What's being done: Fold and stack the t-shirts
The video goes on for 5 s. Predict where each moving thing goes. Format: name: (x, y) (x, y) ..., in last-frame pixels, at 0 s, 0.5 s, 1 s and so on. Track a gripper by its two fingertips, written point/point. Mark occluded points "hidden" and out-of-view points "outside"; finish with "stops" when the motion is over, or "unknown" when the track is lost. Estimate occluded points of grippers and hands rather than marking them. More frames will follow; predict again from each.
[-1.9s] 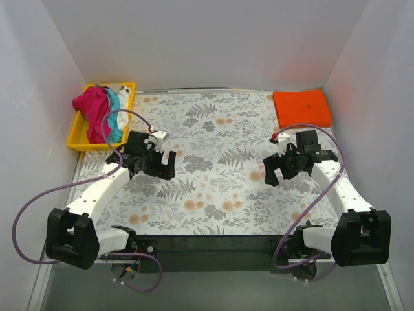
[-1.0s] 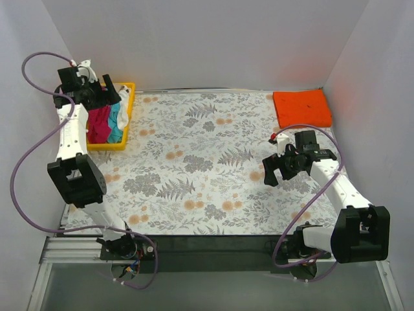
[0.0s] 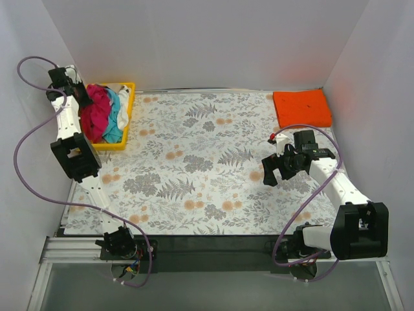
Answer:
magenta t-shirt: (94, 111) (80, 71) (173, 108) (186, 169) (175, 161) (175, 162) (177, 162) (178, 161) (179, 159) (192, 156) (213, 151)
robot's left gripper: (90, 103)/(92, 102) (72, 54)/(75, 53) (157, 92)/(159, 93) (171, 156)/(172, 156) (144, 142)/(152, 140) (165, 155)/(175, 161) (177, 153)/(185, 163) (206, 160)/(214, 178) (191, 183)/(195, 192) (191, 177)/(196, 189) (204, 161)/(205, 163)
robot's right gripper: (264, 182)/(281, 172) (265, 179)/(282, 169) (265, 169)/(283, 158) (264, 172)/(280, 161) (251, 178)/(262, 167) (230, 169)/(238, 160) (233, 170)/(233, 169) (230, 155)/(230, 154) (233, 150)/(234, 149) (238, 146)/(239, 146) (259, 134)/(260, 133)

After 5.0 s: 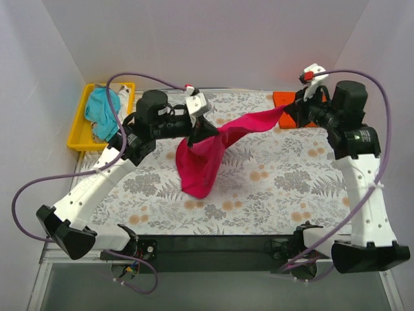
magenta t-shirt: (215, 150) (235, 163) (223, 172) (219, 172) (216, 171) (215, 171) (209, 169) (205, 168) stops
robot's left gripper: (219, 131)/(220, 133) (180, 164)/(181, 165) (161, 174)/(162, 174) (154, 145)/(169, 153) (181, 139)/(194, 149) (190, 138)/(194, 141) (174, 138)/(176, 139) (170, 133)/(171, 134) (171, 132)/(172, 132) stops
robot's right gripper: (285, 106)/(286, 106) (263, 106)/(264, 105) (220, 126)/(221, 125) (197, 131)/(197, 130) (193, 134)/(194, 134) (187, 139)/(188, 138) (254, 122)/(267, 108) (283, 150)/(291, 140) (281, 149)/(285, 137) (276, 153)/(278, 144) (282, 148)/(285, 138)

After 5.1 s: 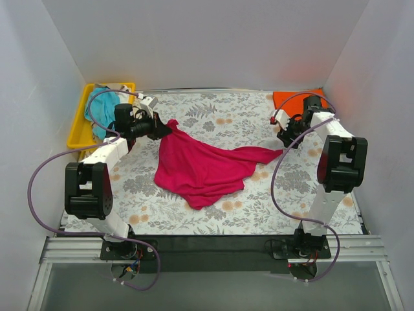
magenta t-shirt: (204, 167) (204, 167) (205, 162) (211, 133) (214, 111) (230, 150) (226, 182) (215, 184) (207, 180) stops
robot's left gripper: (171, 130)/(172, 131) (171, 130)/(172, 131) (171, 131)/(172, 131) (157, 91)/(159, 91) (142, 69)/(144, 70) (113, 117)/(116, 119) (124, 105)/(127, 106) (157, 127)/(159, 127) (154, 112)/(164, 112) (145, 107)/(152, 107) (153, 124)/(160, 123)
robot's right gripper: (285, 146)/(288, 136) (282, 154)/(284, 144) (282, 152)/(282, 151) (302, 97)/(303, 95) (330, 72)/(331, 71) (384, 89)/(387, 88) (349, 83)/(351, 81) (283, 128)/(284, 127) (274, 116)/(285, 108) (276, 126)/(283, 120) (272, 143)/(277, 140)

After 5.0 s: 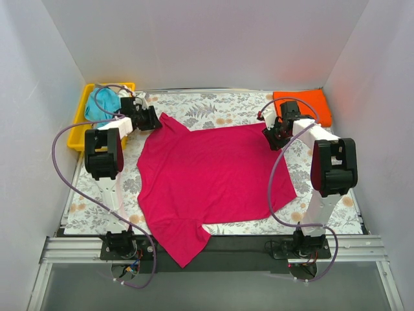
robot's left gripper: (156, 127)/(162, 126) (155, 128)/(156, 128) (146, 133)/(148, 133) (156, 105)/(165, 106) (159, 117)/(170, 118) (160, 119)/(168, 120) (164, 122)/(165, 122) (164, 120)/(166, 120) (161, 142)/(168, 146) (169, 145)/(175, 147) (171, 148)/(176, 150)

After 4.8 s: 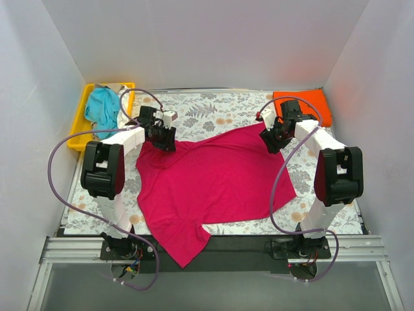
magenta t-shirt: (209, 184) (209, 184) (205, 173) (204, 170) stops
robot's left gripper: (170, 148)/(176, 150) (175, 145)/(177, 145) (176, 105)/(178, 105) (166, 111)/(174, 113) (177, 116)/(185, 120) (178, 125)/(186, 130) (179, 126)/(183, 128) (168, 112)/(170, 112) (159, 110)/(171, 114) (170, 119)/(179, 122) (175, 119)/(183, 123)
robot's right gripper: (270, 152)/(277, 144) (270, 152)/(277, 145) (269, 151)/(276, 144) (269, 153)/(275, 147) (268, 151)/(273, 147) (256, 134)/(260, 131) (257, 131)/(261, 129) (262, 130)/(265, 129) (266, 129)/(269, 128) stops

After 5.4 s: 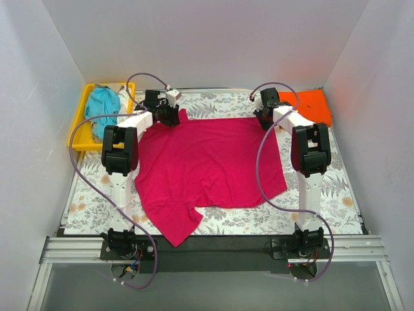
robot's left gripper: (177, 121)/(181, 123) (170, 103)/(172, 103) (161, 106)/(168, 108) (153, 101)/(160, 103) (151, 153)/(157, 155) (150, 168)/(156, 169) (150, 167)/(156, 168) (150, 168)/(156, 170) (150, 170)/(155, 171) (148, 172)/(154, 173) (152, 187)/(155, 190)
robot's right gripper: (266, 129)/(269, 128) (266, 129)/(269, 128) (266, 129)/(269, 127) (262, 127)/(269, 123) (272, 174)/(276, 171) (272, 188)/(278, 183) (268, 187)/(274, 183) (269, 181)/(274, 177) (275, 185)/(276, 185) (292, 207)/(294, 204) (288, 187)/(292, 183)

